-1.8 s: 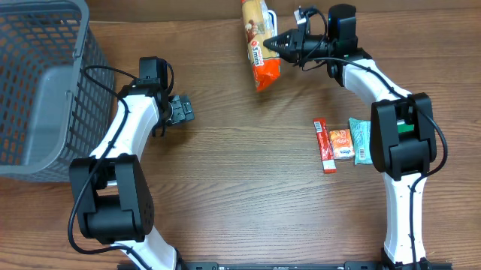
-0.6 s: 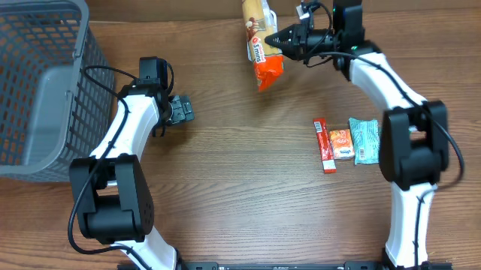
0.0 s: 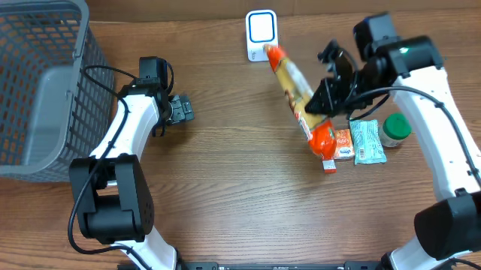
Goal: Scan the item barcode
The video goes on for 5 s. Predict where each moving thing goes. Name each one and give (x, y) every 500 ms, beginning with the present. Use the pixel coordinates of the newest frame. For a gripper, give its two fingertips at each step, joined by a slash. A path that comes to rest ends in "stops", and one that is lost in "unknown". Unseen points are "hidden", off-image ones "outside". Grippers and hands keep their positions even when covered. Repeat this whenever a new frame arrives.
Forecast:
orange spaghetti pack: (301, 102) (302, 135) (318, 140) (326, 144) stops
thin red stick packet: (325, 146) (325, 146) (335, 147) (346, 149) (346, 149) hidden (346, 149) stops
small orange packet: (341, 144) (341, 144) (351, 146) (362, 147) (362, 147) hidden (362, 147) (362, 147) (362, 147) (362, 147) hidden
light teal packet: (366, 141) (366, 141) (373, 141) (383, 141) (383, 141) (383, 141) (383, 141) (383, 141) (383, 141) (383, 141) hidden
green-lidded jar: (395, 130) (397, 129) (402, 128) (410, 127) (410, 127) (410, 127) (410, 127) (410, 127) (410, 127) (410, 127) hidden
robot's right gripper: (309, 109)/(310, 109) (306, 145)/(307, 145) (324, 155)/(325, 154) (322, 151)/(345, 149) (327, 148)/(335, 148) (323, 176)/(337, 175) (308, 149)/(340, 147) (309, 146)/(346, 143) (308, 146)/(346, 143) (309, 142)/(348, 140) (357, 135)/(405, 131)

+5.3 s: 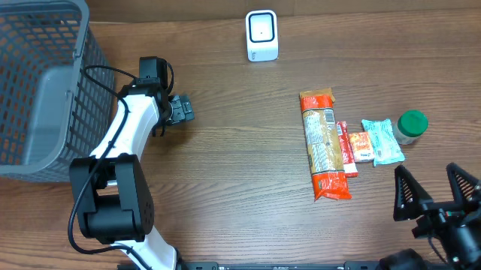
robot's left gripper: (152, 124)/(184, 114) (152, 124)/(184, 114) (152, 124)/(184, 114) (152, 124)/(184, 114) (152, 124)/(184, 114) (152, 124)/(184, 114) (152, 124)/(184, 114) (152, 124)/(184, 114) (152, 124)/(184, 114) (127, 93)/(167, 79) (86, 105)/(136, 88)
robot's right gripper: (398, 166)/(446, 163) (395, 153)/(439, 147) (384, 154)/(434, 139) (361, 152)/(403, 141) (351, 158)/(390, 150) stops

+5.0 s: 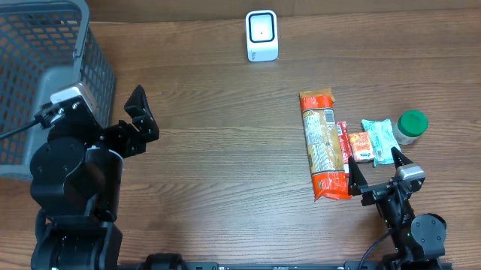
robot's left gripper: (86, 105)/(136, 88) (97, 151)/(144, 135) (118, 196)/(160, 182) (104, 166)/(149, 157) (115, 149)/(161, 151) (139, 149)/(178, 148) (150, 159)/(188, 158) stops

